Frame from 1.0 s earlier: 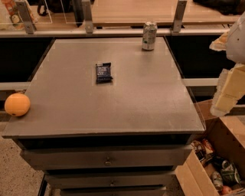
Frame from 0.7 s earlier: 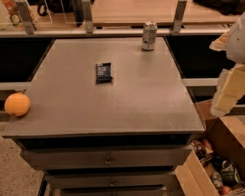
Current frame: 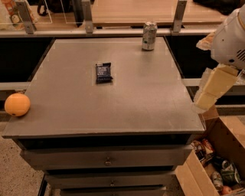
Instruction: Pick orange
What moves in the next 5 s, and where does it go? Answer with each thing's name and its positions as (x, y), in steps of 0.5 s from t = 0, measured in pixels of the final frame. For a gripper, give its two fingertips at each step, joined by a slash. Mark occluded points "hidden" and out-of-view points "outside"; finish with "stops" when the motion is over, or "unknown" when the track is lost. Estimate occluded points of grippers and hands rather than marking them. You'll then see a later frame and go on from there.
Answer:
robot gripper: (198, 110)/(198, 46) (170, 110)/(177, 48) (138, 112)/(151, 51) (107, 114)/(127, 55) (80, 117)/(102, 60) (62, 119)/(84, 64) (62, 118)/(80, 64) (54, 111)/(67, 60) (50, 106)/(61, 57) (48, 108)/(59, 60) (38, 113)/(50, 64)

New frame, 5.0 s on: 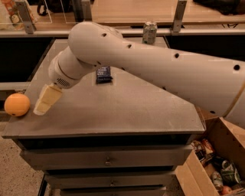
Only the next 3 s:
robot gripper: (38, 113)/(50, 64) (28, 117)/(39, 68) (19, 119)/(30, 72) (13, 121)/(23, 79) (10, 116)/(15, 91) (11, 113)/(15, 90) (11, 111)/(16, 88)

